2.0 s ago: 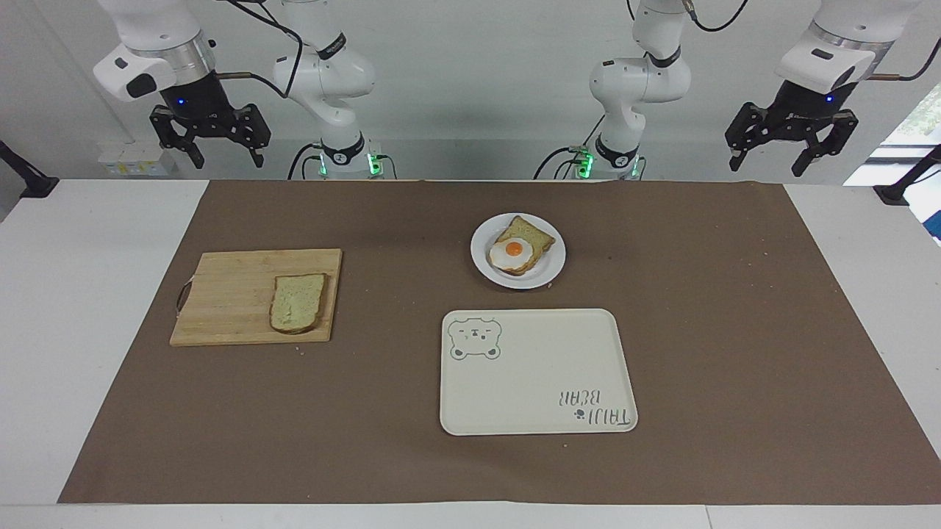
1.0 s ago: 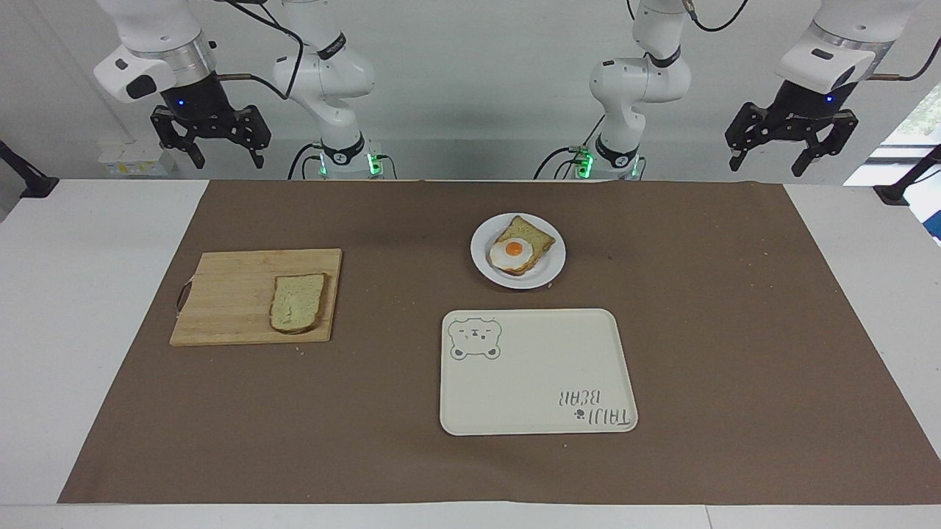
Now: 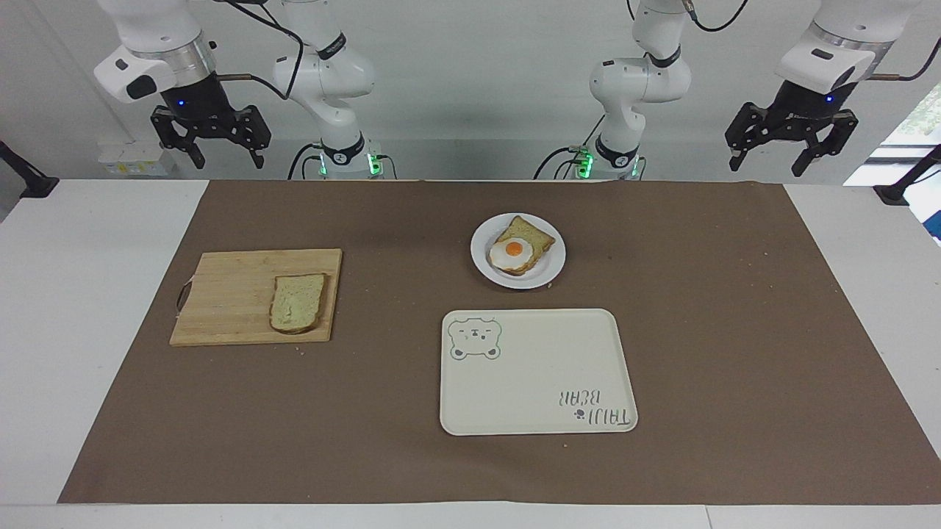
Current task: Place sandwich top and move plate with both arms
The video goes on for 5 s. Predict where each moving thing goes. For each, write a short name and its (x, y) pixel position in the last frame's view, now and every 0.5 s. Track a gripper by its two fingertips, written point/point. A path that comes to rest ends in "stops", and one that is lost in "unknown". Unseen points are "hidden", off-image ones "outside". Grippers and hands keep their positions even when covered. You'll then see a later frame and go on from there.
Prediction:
robot's right gripper: (203, 164)/(258, 164) (203, 165)/(258, 164) (203, 165)/(258, 165) (203, 165)/(259, 165) (203, 165)/(259, 165) (204, 166)/(259, 165) (205, 167)/(260, 166) (205, 187)/(258, 186) (212, 222)/(261, 218) (221, 279)/(267, 273) (231, 314)/(273, 309)

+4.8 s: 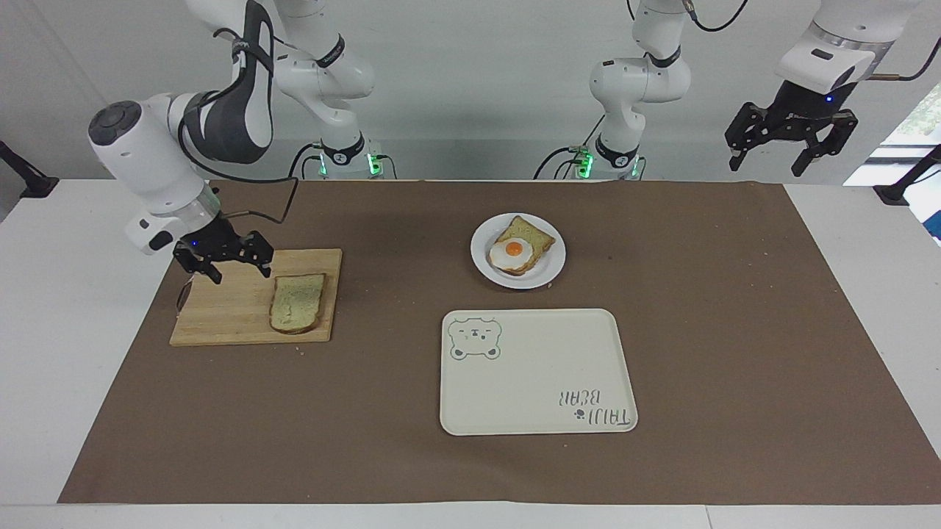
plain bread slice: (298, 303) (298, 303) (298, 303) (297, 303) (296, 304) (293, 304) (290, 299) (298, 264) (348, 237) (403, 224) (448, 213)
robot's right gripper: (224, 305)/(269, 299) (241, 317)/(281, 313) (250, 315)/(289, 310) (262, 317)/(283, 313) (270, 316)/(278, 315) (268, 317)/(272, 316) (262, 288)/(267, 287) (282, 252)/(286, 250) (328, 245)/(332, 243) (385, 230)/(389, 229) (427, 219)/(432, 217)

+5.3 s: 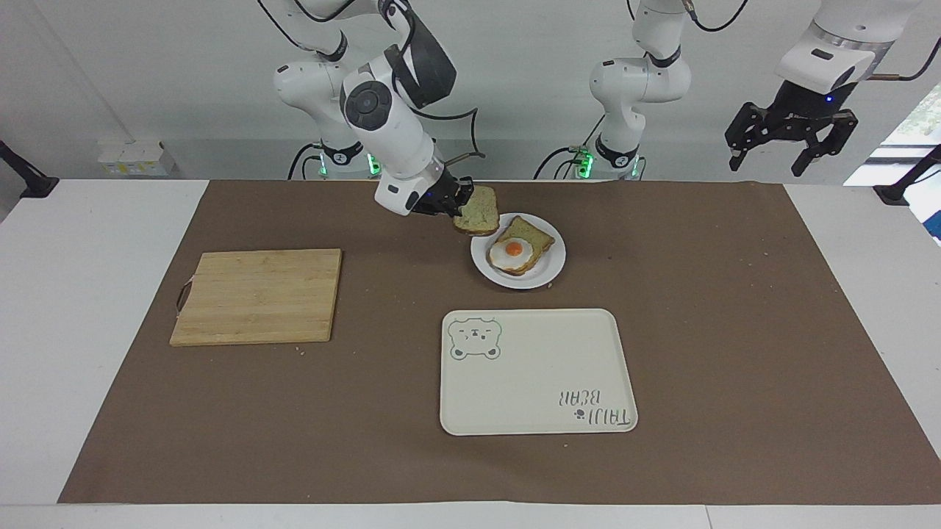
plain bread slice: (475, 210) (496, 216) (514, 230) (522, 245) stops
robot's left gripper: (737, 167)/(796, 170) (737, 167)/(796, 170) (737, 167)/(796, 170) (737, 167)/(796, 170) (737, 167)/(796, 170) (737, 167)/(796, 170) (737, 167)/(796, 170) (737, 167)/(796, 170) (737, 167)/(796, 170) (732, 162)/(789, 165) (719, 155)/(772, 164)
robot's right gripper: (452, 215)/(456, 214) (487, 225)/(492, 223) (500, 241)/(504, 239) (503, 251)/(507, 250) (500, 252)/(510, 248) (480, 257)/(515, 246) (460, 262)/(500, 253) (406, 245)/(449, 239) (346, 234)/(391, 229) (282, 229)/(329, 225) (228, 214)/(279, 214)

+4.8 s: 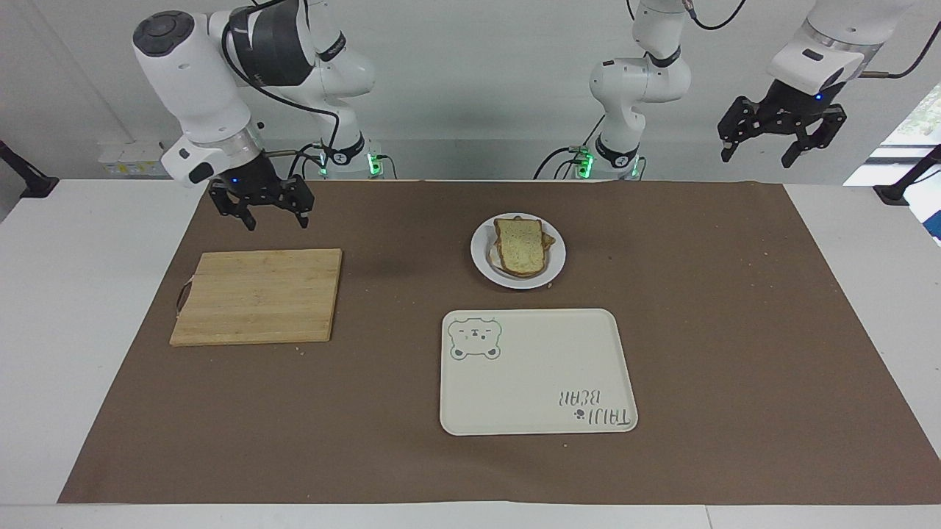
plain bread slice: (520, 247) (520, 247) (520, 247) (520, 247) (520, 247) (520, 247) (520, 247) (519, 247) (524, 248) (547, 263) (555, 314)
white round plate: (518, 251) (518, 251) (518, 251) (518, 251) (518, 251) (518, 251) (518, 251) (518, 251) (522, 254) (543, 270) (553, 323)
toast with fried egg: (520, 247) (520, 247) (520, 247) (520, 247) (520, 247) (520, 247) (520, 247) (521, 247) (524, 249) (544, 266) (553, 317)
robot's left gripper: (727, 157)/(783, 162) (717, 155)/(769, 167) (705, 151)/(756, 168) (662, 179)/(698, 204) (613, 209)/(635, 235) (577, 226)/(592, 251) (559, 250)/(568, 266) (552, 258)/(553, 259) (567, 263)/(567, 264) (587, 279)/(587, 280) (599, 333)/(600, 334)
robot's right gripper: (243, 225)/(293, 224) (212, 186)/(265, 187) (213, 174)/(266, 175) stops

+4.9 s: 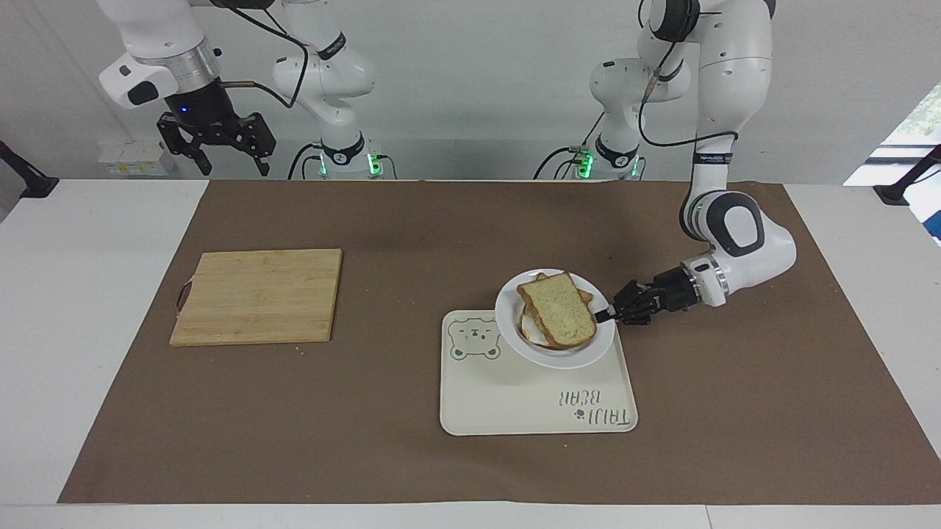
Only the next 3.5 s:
plain bread slice: (557, 310) (545, 337) (538, 356) stops
white round plate: (554, 319) (544, 345) (537, 364) stops
toast with fried egg: (554, 313) (544, 339) (537, 357) stops
robot's left gripper: (600, 325)/(600, 326) (586, 359)/(587, 360) (579, 362)/(580, 363) (612, 352)/(635, 365) (699, 279)/(747, 297) (738, 196)/(796, 210) (731, 172)/(787, 184) (735, 174)/(790, 182)

